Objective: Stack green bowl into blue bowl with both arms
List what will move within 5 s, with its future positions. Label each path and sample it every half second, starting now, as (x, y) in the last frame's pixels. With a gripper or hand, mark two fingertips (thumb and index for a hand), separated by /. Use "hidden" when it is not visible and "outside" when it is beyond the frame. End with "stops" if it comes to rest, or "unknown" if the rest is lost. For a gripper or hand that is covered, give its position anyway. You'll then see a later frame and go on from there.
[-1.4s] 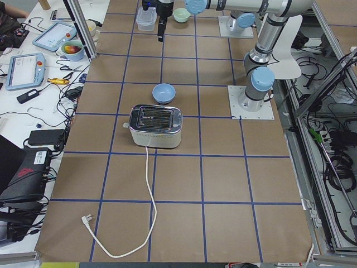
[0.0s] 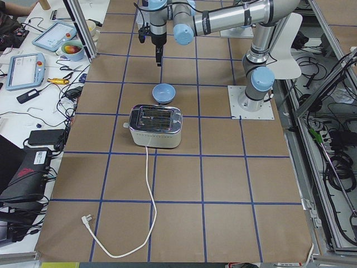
blue bowl: (163, 93) (163, 93) (163, 93) (164, 90) (164, 73) (165, 56) (165, 54) stops
right gripper: (159, 66)/(159, 62) (160, 75)/(160, 71) (162, 83)/(162, 80) (163, 87)/(163, 84) (163, 69)/(163, 67) (163, 52)/(163, 50) (163, 49)/(163, 47) (158, 50)/(158, 47) (154, 51)/(154, 47) (161, 48)/(161, 44) (169, 45)/(169, 41)

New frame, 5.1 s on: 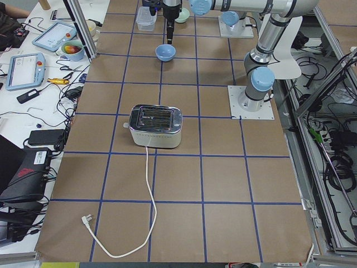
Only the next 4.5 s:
green bowl: (181, 15) (172, 14) (168, 27) (165, 43) (165, 47) (165, 49) stops
left gripper: (180, 12)/(180, 9) (171, 10)/(171, 8) (168, 23)/(168, 21) (165, 38)/(165, 36) (166, 43)/(165, 41) (166, 36)/(166, 34) (166, 26)/(166, 23) stops
person's hand: outside outside outside outside outside outside (352, 201)/(352, 209) (336, 169)/(336, 177) (315, 130)/(316, 137) (300, 101)/(301, 107)

